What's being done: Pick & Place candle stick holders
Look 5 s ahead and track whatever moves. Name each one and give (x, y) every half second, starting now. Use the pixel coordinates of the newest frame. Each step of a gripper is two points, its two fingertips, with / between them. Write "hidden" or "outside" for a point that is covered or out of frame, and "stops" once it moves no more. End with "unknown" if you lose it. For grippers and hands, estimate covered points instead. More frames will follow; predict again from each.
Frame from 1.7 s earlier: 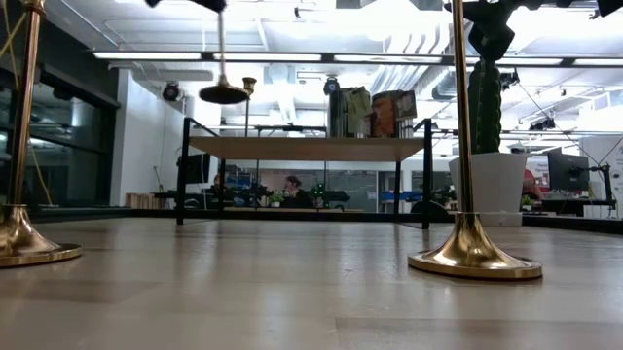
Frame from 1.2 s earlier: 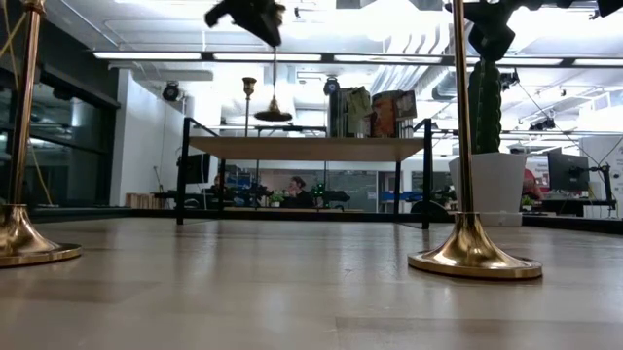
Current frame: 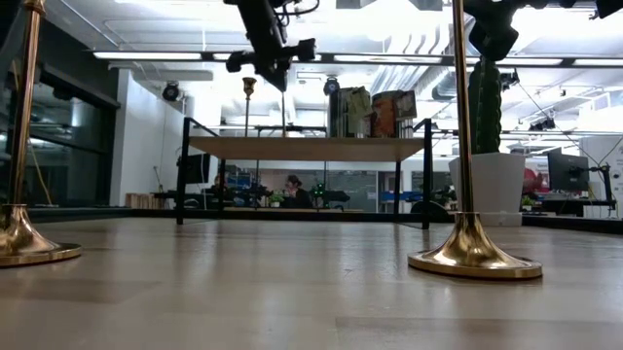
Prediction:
robot's left gripper: (283, 90)/(284, 90) (282, 92)/(283, 92) (281, 94)/(282, 93) (280, 94)/(283, 93) (280, 94)/(283, 94) (282, 95)/(286, 94) (277, 96)/(294, 94) (276, 96)/(296, 94) (277, 99)/(297, 96) stops

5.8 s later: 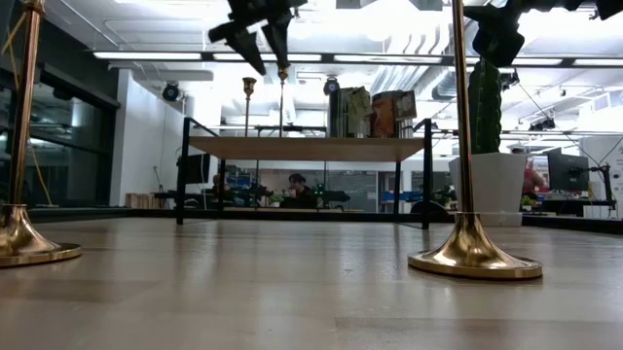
tall brass candlestick holder: (469, 124) (469, 124) (469, 124) (469, 124) (469, 124) (469, 124) (469, 124) (469, 124) (489, 118) (375, 64) (334, 39)
robot's left gripper: (265, 76)/(285, 70) (244, 50)/(259, 43) (206, 25)/(219, 12) (185, 27)/(196, 12) (185, 26)/(196, 11) stops
robot's right gripper: outside/(458, 9) outside/(440, 16) outside/(441, 49) outside/(477, 52) outside/(450, 59) outside/(431, 35) outside/(422, 27) outside/(415, 19) outside outside outside

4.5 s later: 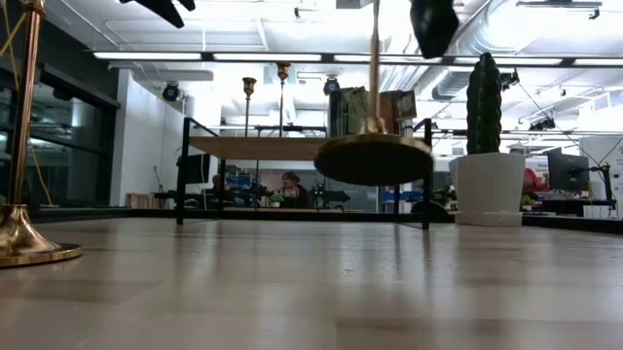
tall brass candlestick holder: (375, 64) (334, 39) (322, 21) (341, 9) (350, 8) (342, 5) (309, 2) (306, 3) (306, 3) (305, 4) (297, 12)
robot's left gripper: (184, 26)/(194, 10) (187, 23)/(196, 7) (210, 5)/outside outside outside outside outside outside outside outside outside

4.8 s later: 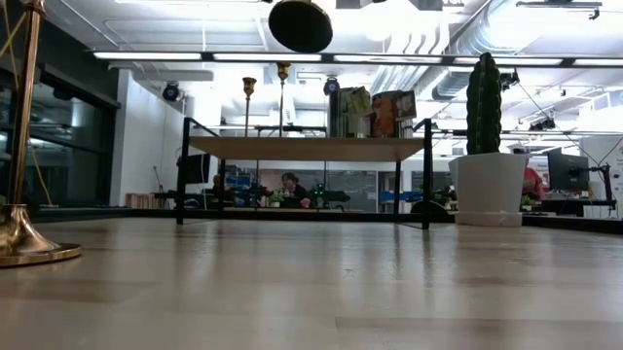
tall brass candlestick holder: (305, 5) (285, 23) (258, 34) (232, 44) (237, 71) (238, 81) (238, 81) (238, 86) (238, 84) stops
robot's left gripper: outside outside (267, 8)/(267, 7) (244, 36)/(245, 36) (245, 69)/(246, 69) (246, 80)/(247, 80) (245, 80)/(246, 80) (245, 86)/(246, 86) (244, 94)/(245, 94) (243, 103)/(247, 103) (232, 100)/(245, 100)

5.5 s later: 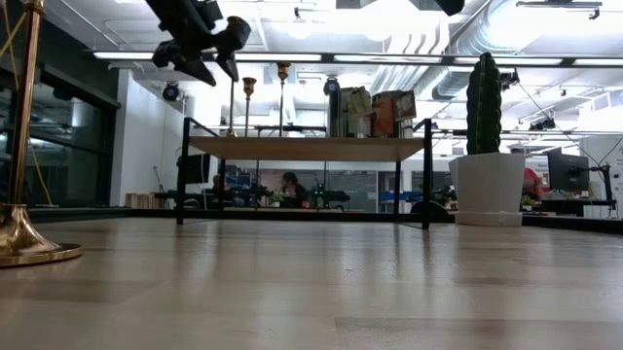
brass candlestick holder: (23, 121) (23, 121) (23, 121) (23, 121) (23, 121) (23, 121) (24, 121) (25, 121) (49, 107) (154, 61) (276, 19)
robot's left gripper: (217, 85)/(238, 82) (210, 74)/(229, 66) (179, 65)/(180, 37) (115, 53)/(94, 13) (14, 97)/outside outside (71, 105)/outside (85, 82)/(24, 44) (42, 66)/(36, 62) outside outside
robot's right gripper: outside outside outside outside/(399, 1) outside/(406, 5) outside/(407, 0) outside outside outside outside outside

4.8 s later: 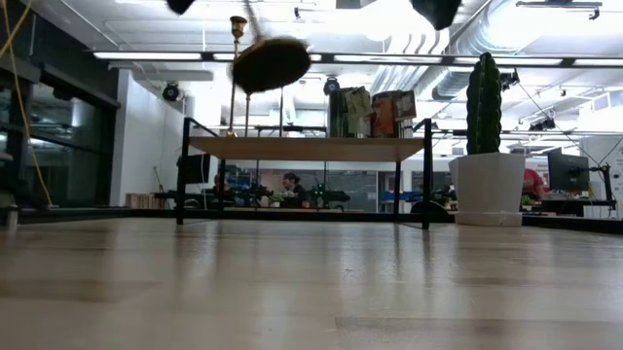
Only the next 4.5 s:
brass candlestick holder: (260, 23) (285, 16) (288, 15) (289, 13) (292, 10) (294, 7) (296, 6) (295, 7) (294, 7) (274, 6)
robot's right gripper: outside outside outside/(283, 14) outside outside outside outside outside outside outside

